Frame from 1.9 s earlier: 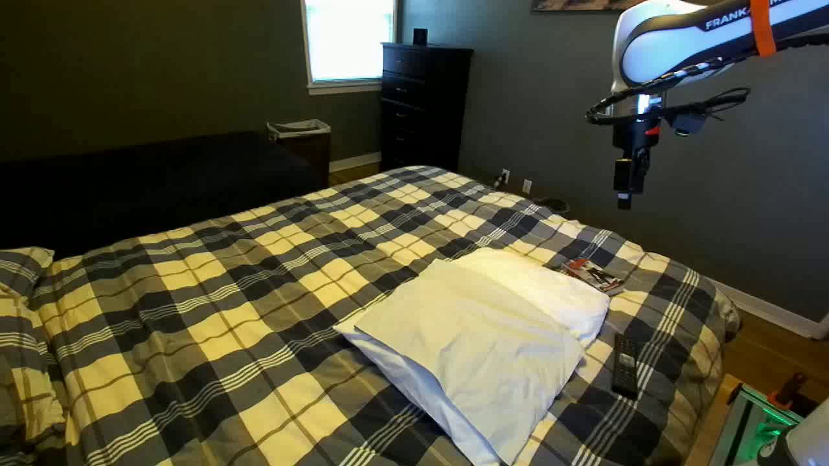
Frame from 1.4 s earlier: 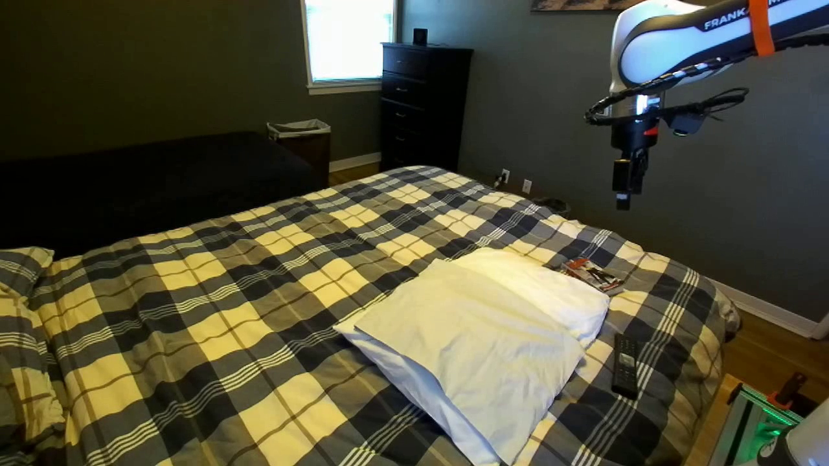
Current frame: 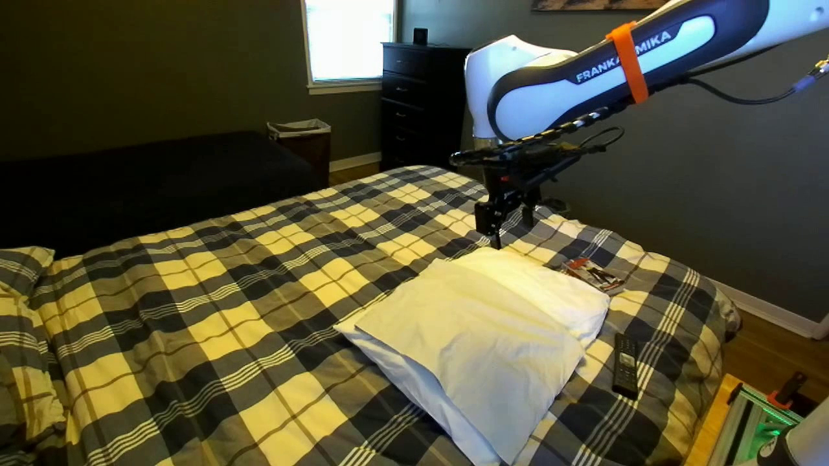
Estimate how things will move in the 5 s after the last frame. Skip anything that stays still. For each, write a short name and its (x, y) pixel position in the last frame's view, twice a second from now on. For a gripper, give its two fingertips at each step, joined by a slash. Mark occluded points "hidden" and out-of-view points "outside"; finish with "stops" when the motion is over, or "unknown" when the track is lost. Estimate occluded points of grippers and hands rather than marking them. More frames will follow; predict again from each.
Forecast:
gripper: (528, 226)/(499, 246) (529, 224)/(499, 245) (513, 238)/(485, 261) (482, 254)/(456, 282) (445, 273)/(422, 302) (443, 303)/(423, 334) (440, 305)/(420, 337) (441, 323)/(421, 359) (443, 325)/(426, 362) (435, 328)/(418, 366) (437, 335)/(422, 372)

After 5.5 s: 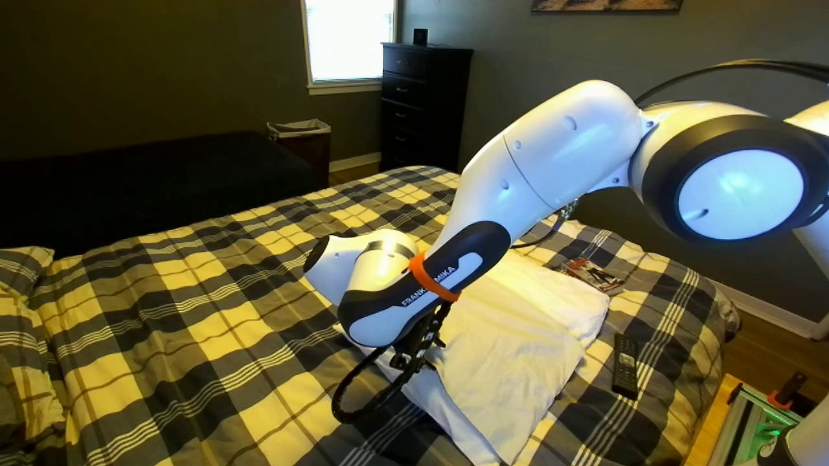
gripper: (442, 343)/(433, 365) (443, 335)/(443, 336) (445, 322)/(440, 333) (443, 321)/(430, 354) (446, 328)/(433, 366) (444, 329)/(430, 368) (443, 336)/(433, 367) (444, 348)/(441, 358) (443, 352)/(443, 352) (441, 339)/(433, 358) (440, 333)/(426, 370)

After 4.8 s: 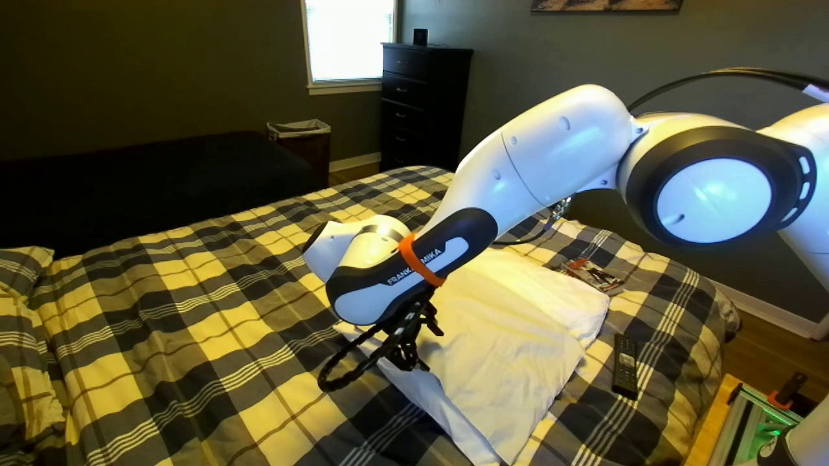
light grey pillowcase: (479, 346) (479, 346) (479, 346) (482, 344) (483, 343) (485, 341) (489, 340) (491, 340) (493, 340) stops
gripper: (440, 334)/(428, 365) (441, 337)/(427, 374) (440, 353)/(434, 370) (443, 360)/(443, 361) (446, 352)/(446, 352) (452, 340)/(452, 341) (468, 333)/(468, 334) (482, 313)/(482, 313) (484, 311)/(484, 312) (500, 299)/(500, 300) (519, 286)/(518, 287)

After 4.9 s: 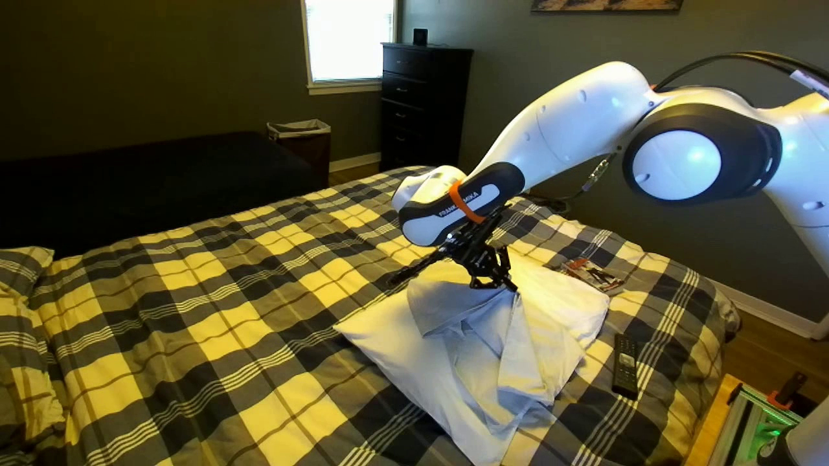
light grey pillowcase: (499, 339) (500, 338) (503, 335) (507, 331) (511, 327) (514, 324) (516, 322) (517, 322) (521, 319) stops
gripper: (516, 288)/(516, 288) (522, 284)/(522, 284) (534, 278)/(534, 278) (548, 266)/(547, 266) (560, 258)/(559, 258) (565, 252)/(564, 252) (559, 246)/(559, 246) (562, 244)/(562, 244) (583, 239)/(582, 239) (585, 234)/(584, 235) (594, 234)/(594, 234)

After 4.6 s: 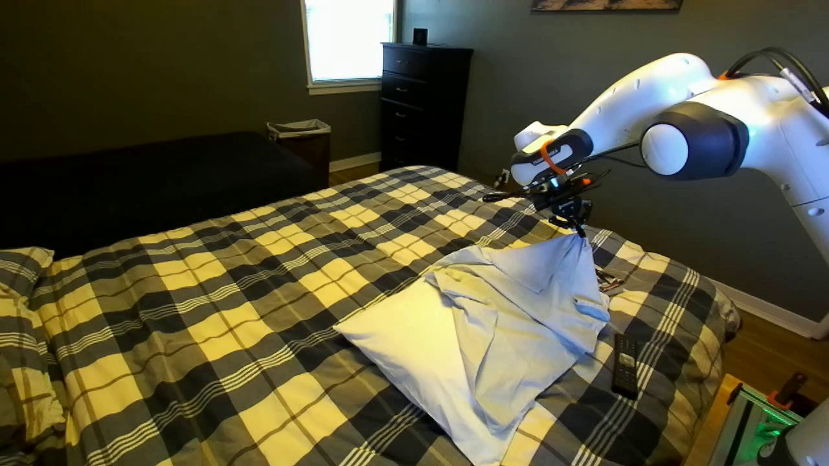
gripper: (586, 235)/(585, 235) (596, 232)/(596, 232) (598, 226)/(598, 226) (597, 221)/(585, 225) (583, 223)/(554, 232) (574, 236)/(546, 246) (574, 238)/(547, 249) (534, 232)/(510, 244) (502, 243)/(483, 255) (486, 263)/(473, 274) (477, 270)/(467, 282)

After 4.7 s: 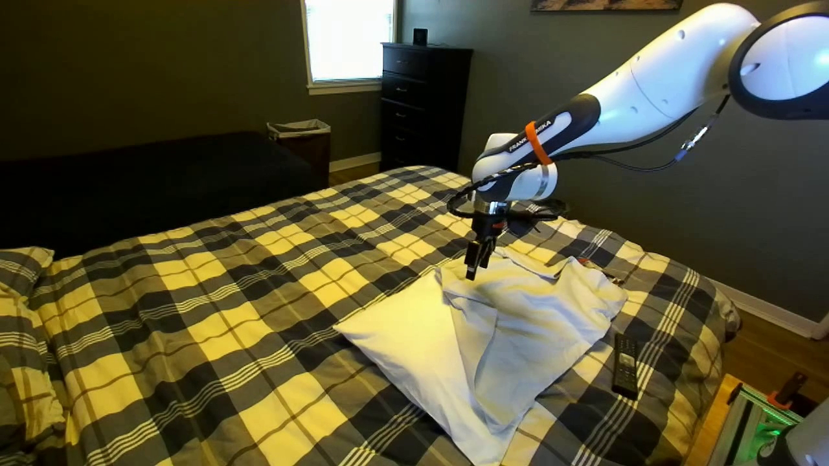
light grey pillowcase: (526, 320) (526, 320) (526, 320) (526, 320) (526, 320) (525, 320) (522, 320) (521, 320) (516, 320) (511, 320) (508, 320)
gripper: (484, 268)/(472, 279) (471, 273)/(463, 285) (465, 275)/(459, 287) (462, 278)/(457, 288) (456, 289)/(454, 294) (450, 290)/(450, 290) (432, 288)/(432, 288) (429, 288)/(429, 288) (414, 286)/(414, 286) (403, 283)/(402, 283) (391, 278)/(390, 278)

